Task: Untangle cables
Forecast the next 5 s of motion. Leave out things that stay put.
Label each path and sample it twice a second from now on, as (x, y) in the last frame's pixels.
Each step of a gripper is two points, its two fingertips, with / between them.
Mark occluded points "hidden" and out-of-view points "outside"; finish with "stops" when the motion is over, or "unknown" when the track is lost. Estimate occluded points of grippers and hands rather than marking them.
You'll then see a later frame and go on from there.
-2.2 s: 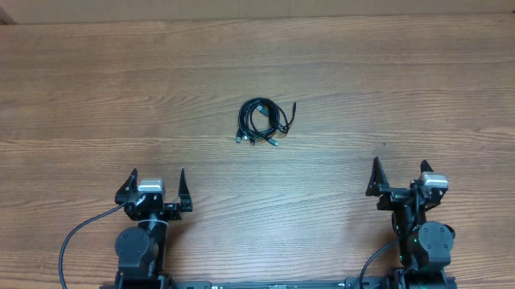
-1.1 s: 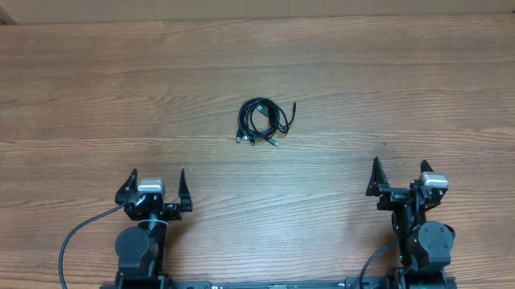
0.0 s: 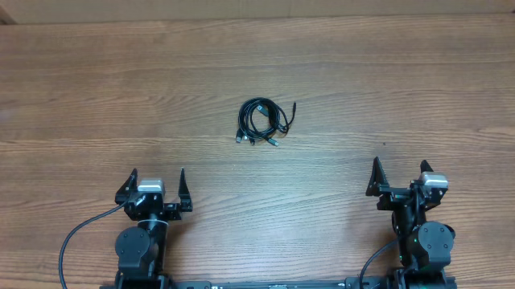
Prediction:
robot's left gripper: (138, 171)/(181, 171) (138, 171)/(181, 171) (141, 171)/(184, 172) (152, 180)/(192, 181) (143, 169)/(188, 172) (165, 164)/(207, 180) (168, 133)/(211, 149) (196, 101)/(241, 120) (194, 106)/(238, 110) (184, 96)/(230, 98) (178, 96)/(225, 97)
robot's right gripper: (379, 161)/(421, 162) (379, 161)/(421, 162) (379, 161)/(421, 162) (379, 161)/(421, 162) (369, 163)/(410, 160) (355, 174)/(393, 166) (361, 146)/(400, 143) (344, 138)/(379, 131) (345, 112)/(379, 119) (283, 126)/(314, 116) (278, 127)/(310, 113)

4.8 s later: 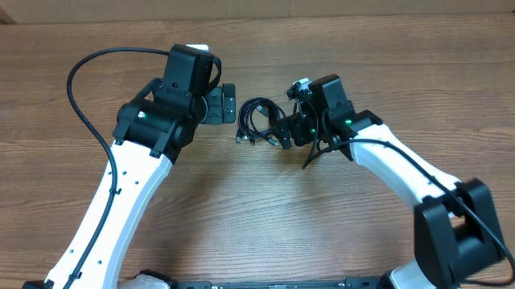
tangled black cable bundle: (264, 121) (264, 121) (264, 122) (265, 126) (267, 119) (278, 124) stops
robot's left gripper: (179, 96)/(226, 97) (178, 97)/(225, 97) (178, 98)/(225, 98) (177, 102)/(224, 103) (177, 103)/(224, 104) (201, 94)/(246, 95) (190, 93)/(234, 91) (152, 90)/(194, 79) (153, 93)/(195, 83) (153, 95)/(196, 86) (153, 97)/(196, 88)
robot's right gripper: (274, 132)/(305, 118) (275, 105)/(305, 93) (275, 122)/(303, 112) (284, 119)/(285, 118) (281, 111)/(281, 111) (293, 79)/(293, 79) (272, 108)/(303, 100) (262, 157)/(279, 133) (274, 145)/(280, 137) (270, 147)/(281, 133) (278, 147)/(278, 147)

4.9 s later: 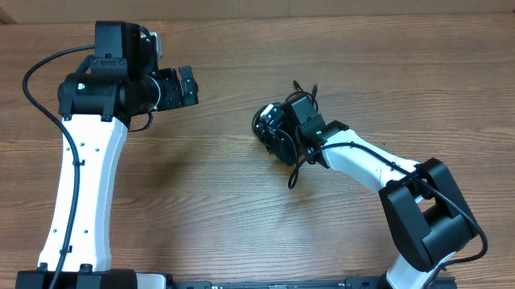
tangled black cable bundle: (282, 121) (284, 133) (285, 136) (286, 134) (287, 133) (266, 107) (277, 105) (278, 106) (269, 111) (267, 101) (272, 107)
robot's left gripper: (153, 97)/(196, 88) (153, 97)/(196, 88) (169, 90)/(209, 87) (169, 90)/(210, 88) (169, 92)/(210, 90) (169, 92)/(209, 91) (220, 82)/(244, 96) (246, 74)/(251, 94) (252, 48)/(249, 82) (256, 29)/(252, 64) (281, 40)/(275, 68)
robot's right gripper: (277, 145)/(277, 145) (267, 120)/(267, 120) (264, 106)/(296, 83) (268, 165)/(284, 140) (278, 159)/(278, 159) (271, 90)/(271, 90) (277, 85)/(277, 85) (285, 87)/(285, 87) (272, 98)/(272, 98) (271, 99)/(271, 99) (273, 102)/(273, 102)

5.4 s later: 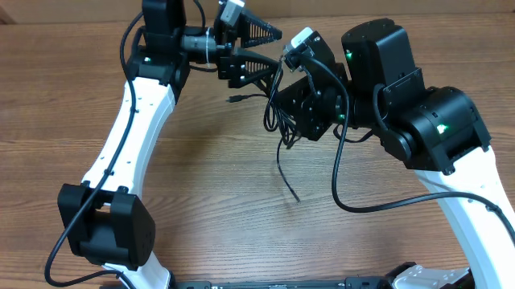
tangled black cable bundle: (276, 112) (285, 129) (292, 144) (291, 146) (291, 146) (291, 146) (291, 146) (291, 147) (291, 152) (273, 113) (256, 80)
robot's left gripper: (282, 37)/(282, 66) (288, 44)/(294, 71) (299, 58)/(299, 59) (224, 43)/(238, 45) (164, 69)/(204, 59) (213, 85)/(253, 81) (250, 115)/(270, 116) (263, 122)/(279, 123) (281, 137)/(281, 137) (266, 42)/(266, 42) (262, 45)/(262, 45)
robot's right gripper: (276, 100)/(276, 100) (277, 100)/(277, 100) (287, 94)/(287, 94) (274, 107)/(308, 84) (260, 104)/(295, 100) (346, 81)/(378, 98) (352, 86)/(385, 100) (352, 87)/(386, 100) (352, 89)/(386, 101) (321, 93)/(344, 97) (270, 111)/(280, 97)

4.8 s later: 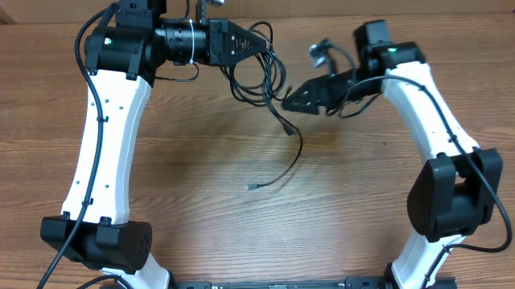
tangled black cable bundle: (259, 83) (250, 77) (248, 82) (248, 76) (248, 63) (252, 63) (260, 58) (338, 49) (282, 66) (268, 69) (271, 69)
robot's left gripper: (265, 44)/(265, 44) (257, 44)/(258, 44) (255, 50)/(256, 50) (257, 37)/(257, 37) (255, 22)/(255, 22) (255, 23)/(255, 23) (220, 16)/(220, 16) (126, 31)/(126, 31) (164, 34)/(164, 34) (216, 41)/(234, 50) (227, 35)/(245, 49)
robot's right gripper: (284, 107)/(295, 101) (256, 110)/(272, 85) (248, 107)/(265, 79) (247, 95)/(265, 65) (260, 61)/(284, 35) (260, 55)/(280, 34) (279, 48)/(279, 48) (367, 35)/(367, 35) (284, 56)/(284, 56) (281, 59)/(281, 59) (290, 55)/(290, 55)

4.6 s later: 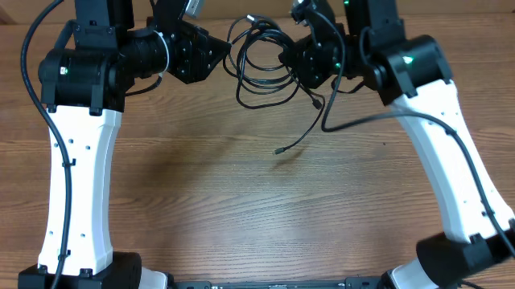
tangled black cable bundle: (268, 68) (272, 70) (282, 64) (316, 55) (327, 56) (294, 71) (279, 77) (243, 75) (223, 73) (253, 74) (259, 81)
robot's left gripper: (209, 37)/(229, 47) (240, 37)/(254, 51) (241, 50)/(241, 50) (143, 56)/(143, 56) (218, 41)/(236, 52) (255, 46)/(275, 62) (266, 55)/(266, 56) (201, 61)/(202, 61) (213, 60)/(213, 60) (233, 51)/(233, 51) (246, 55)/(246, 55)
robot's right gripper: (284, 56)/(284, 56) (290, 56)/(290, 56) (294, 58)/(294, 58) (395, 33)/(395, 33) (335, 48)/(335, 48) (303, 63)/(303, 63) (290, 72)/(290, 72) (328, 53)/(328, 53) (315, 64)/(342, 52) (288, 76)/(312, 58) (278, 72)/(299, 56)

